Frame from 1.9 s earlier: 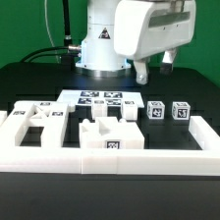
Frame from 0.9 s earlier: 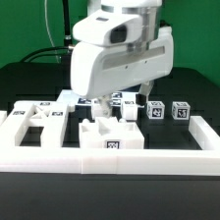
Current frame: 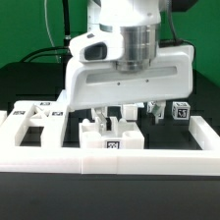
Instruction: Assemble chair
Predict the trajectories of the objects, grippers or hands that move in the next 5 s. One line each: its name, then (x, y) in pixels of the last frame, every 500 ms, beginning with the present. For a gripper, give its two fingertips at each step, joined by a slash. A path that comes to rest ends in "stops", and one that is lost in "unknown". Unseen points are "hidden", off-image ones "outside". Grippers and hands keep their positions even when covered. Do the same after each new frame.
white chair seat: (111, 136) (111, 136) (109, 138) (110, 138) (135, 140) (166, 143) stops
gripper: (111, 131)/(149, 127) (113, 142)/(150, 137) (129, 141)/(135, 140) (131, 140)/(133, 140) (163, 143)/(165, 143) (190, 147)/(192, 146) (180, 144)/(195, 142) (158, 131)/(196, 127) (138, 118)/(175, 114) (114, 109)/(149, 107) (116, 106)/(149, 103)

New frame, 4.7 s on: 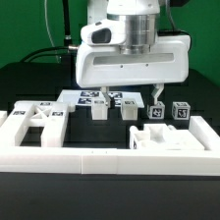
white chair leg: (129, 109) (129, 109) (129, 109) (129, 109) (129, 109) (129, 109) (129, 109) (129, 103) (129, 96) (130, 88) (132, 78)
gripper: (114, 108)/(148, 105) (115, 109)/(148, 106) (114, 109)/(147, 106) (108, 108)/(140, 107) (111, 108)/(142, 106) (114, 109)/(146, 108) (119, 109)/(139, 108) (122, 109)/(136, 108) (121, 89)/(135, 87) (121, 90)/(136, 88) (123, 74)/(140, 72)

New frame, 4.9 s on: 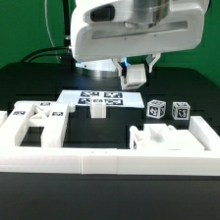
white chair leg: (133, 77) (132, 78) (138, 83) (148, 89) (163, 96) (182, 104) (197, 111) (199, 113) (194, 115) (195, 118) (195, 120)
gripper: (125, 74)/(141, 72) (123, 72)/(140, 71) (120, 73)/(138, 73) (144, 78)/(162, 78) (153, 82)/(172, 82) (163, 85)/(182, 85) (188, 98)/(206, 97) (190, 100)/(208, 99) (184, 101)/(202, 100) (187, 105)/(205, 104) (186, 107)/(204, 106)

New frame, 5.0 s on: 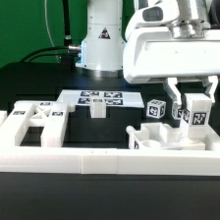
white chair seat: (165, 142) (165, 142) (165, 142) (165, 142) (165, 142) (165, 142) (165, 142) (163, 141) (166, 141) (170, 140) (174, 139)
gripper: (186, 107)/(204, 106) (174, 101)/(213, 99) (174, 90)/(215, 88) (174, 98)/(214, 94) (176, 105)/(216, 98) (176, 109)/(217, 101) (191, 108)/(210, 104) (187, 107)/(208, 105) (190, 107)/(210, 108) (194, 106)/(208, 109) (200, 105)/(209, 109)

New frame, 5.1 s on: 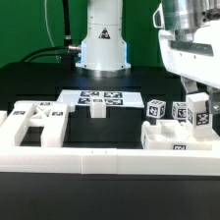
white chair leg: (199, 119) (199, 119) (199, 119) (200, 119) (200, 120) (200, 120) (199, 120) (201, 121) (202, 121) stops
gripper: (198, 104)/(211, 110) (189, 103)/outside (182, 105)/outside (181, 109)/outside (191, 108)/(212, 106) (191, 108)/(210, 108) (191, 107)/(209, 109) (196, 107)/(206, 111) (193, 106)/(211, 113) (186, 107)/outside (186, 106)/outside

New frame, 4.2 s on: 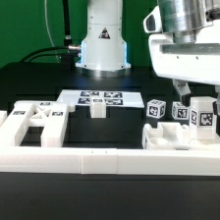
gripper: (191, 106)/(218, 113) (185, 106)/outside (187, 106)/outside (195, 109)/outside (196, 109)/(216, 107) (197, 108)/(217, 108) (200, 107)/(217, 109) (206, 107)/(217, 110) (196, 105)/outside (188, 103)/outside (190, 103)/outside

